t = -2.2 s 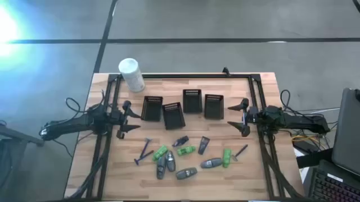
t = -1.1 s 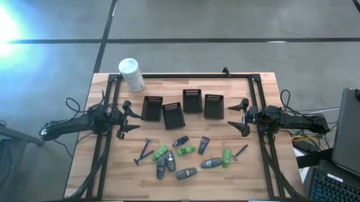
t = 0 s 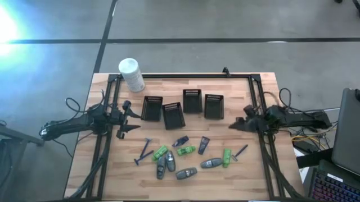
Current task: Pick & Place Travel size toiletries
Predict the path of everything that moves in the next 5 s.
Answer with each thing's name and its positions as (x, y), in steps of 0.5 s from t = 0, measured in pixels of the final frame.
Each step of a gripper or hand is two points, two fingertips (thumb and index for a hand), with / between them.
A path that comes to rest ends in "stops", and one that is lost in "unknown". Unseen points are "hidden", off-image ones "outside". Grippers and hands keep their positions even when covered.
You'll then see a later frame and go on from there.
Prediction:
robot's right gripper: (235, 130)/(228, 129) (241, 150)/(241, 142) (242, 160)/(238, 148) (243, 155)/(239, 145) (240, 152)/(239, 149) (242, 154)/(242, 154) (228, 127)/(228, 128) (217, 112)/(217, 112) (214, 109)/(214, 110) (211, 105)/(214, 106) (205, 111)/(210, 110)

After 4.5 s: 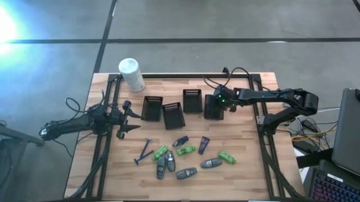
small green bottle: (227, 158) (227, 158) (227, 158) (227, 158) (227, 157) (226, 156) (213, 137) (198, 113) (189, 104) stops
robot's left gripper: (142, 119)/(140, 127) (142, 119)/(140, 127) (142, 119)/(140, 127) (142, 119)/(140, 127) (142, 119)/(140, 127) (142, 119)/(140, 127) (142, 119)/(140, 127) (142, 119)/(140, 127) (141, 124)/(138, 132) stops
robot's right gripper: (211, 105)/(214, 106) (205, 111)/(210, 110) (217, 140)/(222, 136) (228, 161)/(234, 152) (226, 166)/(231, 154) (227, 159)/(229, 155) (209, 129)/(212, 128) (192, 101)/(196, 101) (187, 101)/(193, 102) (192, 114)/(201, 110) (208, 148)/(213, 139)

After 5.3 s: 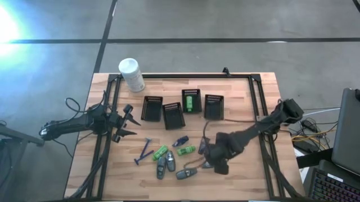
grey toiletry bottle: (211, 163) (211, 163) hidden hidden (195, 145) (188, 128) (180, 110) (178, 107) (177, 107) (176, 109) (175, 113)
robot's right gripper: (218, 163)/(218, 152) (220, 170)/(216, 158) (217, 172)/(215, 161) (214, 167)/(214, 160) (187, 150)/(191, 145) (177, 123)/(181, 121) (175, 115)/(180, 114) (175, 118)/(180, 117) (173, 120)/(177, 119) (173, 115)/(178, 114) (166, 119)/(172, 118)

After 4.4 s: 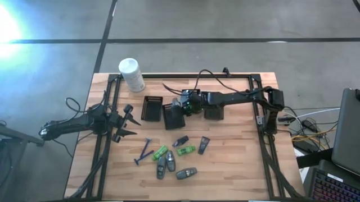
grey toiletry bottle: (176, 108) (175, 112) (174, 117) (173, 120) stops
robot's right gripper: (174, 115)/(178, 114) (168, 120)/(173, 119) (168, 120)/(176, 119) (187, 141)/(191, 130) (194, 161)/(193, 149) (194, 159)/(192, 149) (193, 149)/(190, 141) (192, 142)/(189, 134) (192, 143)/(188, 133) stops

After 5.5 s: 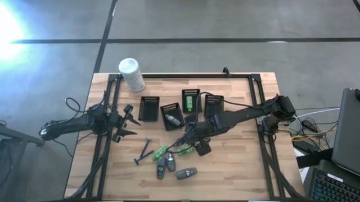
human hand: outside outside outside outside outside outside outside outside outside (28, 178)/(0, 194) (54, 185)/(26, 178)
robot's right gripper: (191, 145)/(186, 132) (190, 145)/(185, 132) (190, 146)/(185, 132) (180, 146)/(176, 132) (175, 147)/(175, 133) (187, 162)/(187, 148) (194, 182)/(189, 168) (190, 182)/(188, 167) (188, 182)/(185, 168) (188, 180)/(186, 166) (187, 180)/(185, 166)

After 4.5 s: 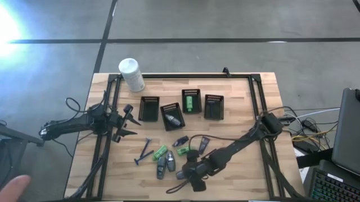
grey toiletry bottle: (186, 173) (186, 173) (186, 173) (186, 173) (186, 172) (186, 172) (187, 170) (180, 127) (175, 110) (174, 108) hidden
human hand: (28, 178)/(0, 194) (54, 185)/(26, 178) (80, 192)/(53, 162) (94, 189)/(73, 160) (115, 193)/(107, 183) (66, 200)/(61, 198) outside outside outside outside outside
robot's right gripper: (188, 180)/(186, 166) (187, 180)/(185, 166) (187, 179)/(185, 166) (185, 179)/(184, 168) (185, 177)/(185, 169) (185, 178)/(186, 171) (187, 175)/(187, 168) (177, 131)/(181, 127) (171, 117)/(176, 115) (169, 118)/(175, 115) (173, 121)/(180, 117)

